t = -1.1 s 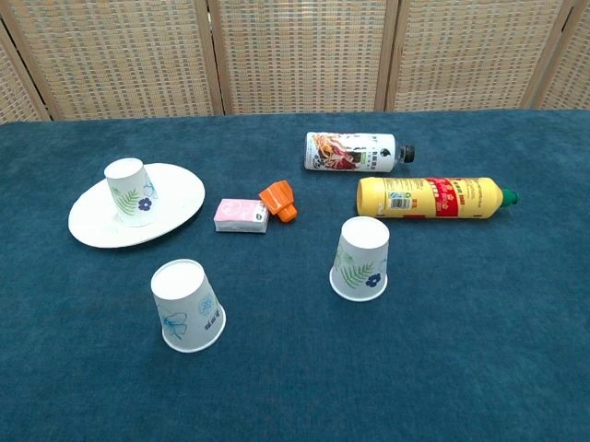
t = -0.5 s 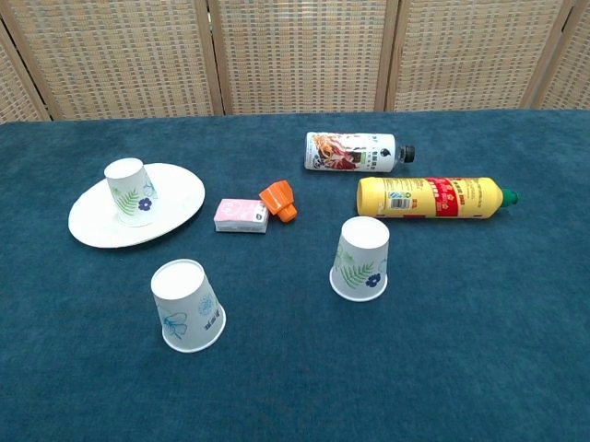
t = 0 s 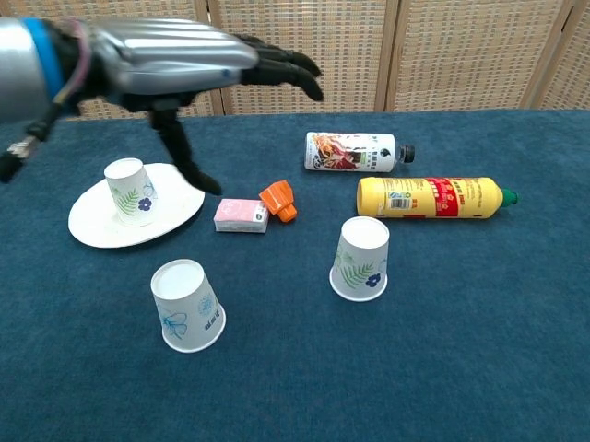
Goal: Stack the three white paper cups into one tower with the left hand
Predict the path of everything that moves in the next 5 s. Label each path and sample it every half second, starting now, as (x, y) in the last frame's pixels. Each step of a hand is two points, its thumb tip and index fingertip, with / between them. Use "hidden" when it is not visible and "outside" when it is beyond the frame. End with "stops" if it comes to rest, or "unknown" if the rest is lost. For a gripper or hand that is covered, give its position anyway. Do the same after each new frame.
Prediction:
white paper cup with fern and flower print: (360, 259) (360, 259) (358, 254) (331, 216) (173, 151) (138, 237) (156, 249) (188, 301) stops
five-fingered robot hand: (219, 192)/(321, 99) (323, 230)/(395, 182) (338, 251)/(380, 219) (307, 213)/(348, 175) (136, 144)/(183, 102) (94, 229)/(152, 189) (113, 241)/(171, 203) (110, 274)/(233, 189) (68, 162)/(144, 79) (69, 183)/(112, 130) (110, 195)/(142, 151)

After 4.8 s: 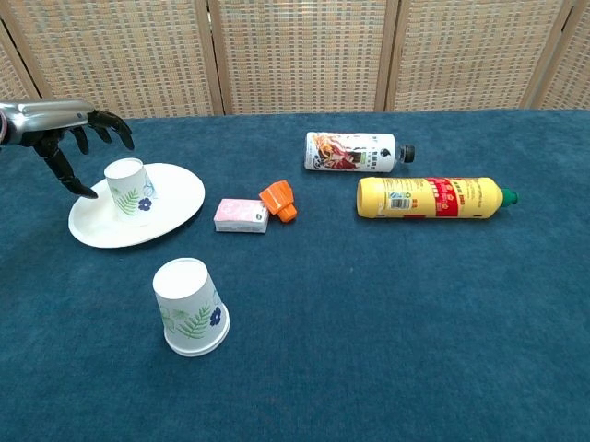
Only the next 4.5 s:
white paper cup with fern and flower print: (133, 192) (134, 192) (125, 191) (146, 163) (161, 203) (172, 232) (177, 249) (183, 278) (187, 300) (187, 300)
five-fingered robot hand: (96, 196)/(132, 148) (132, 194)/(158, 156) (127, 192)/(134, 166) (142, 165)/(154, 134) (149, 210)/(177, 171) (159, 240)/(191, 200) (163, 255)/(195, 218) (157, 254)/(230, 188) (148, 247)/(265, 151) outside

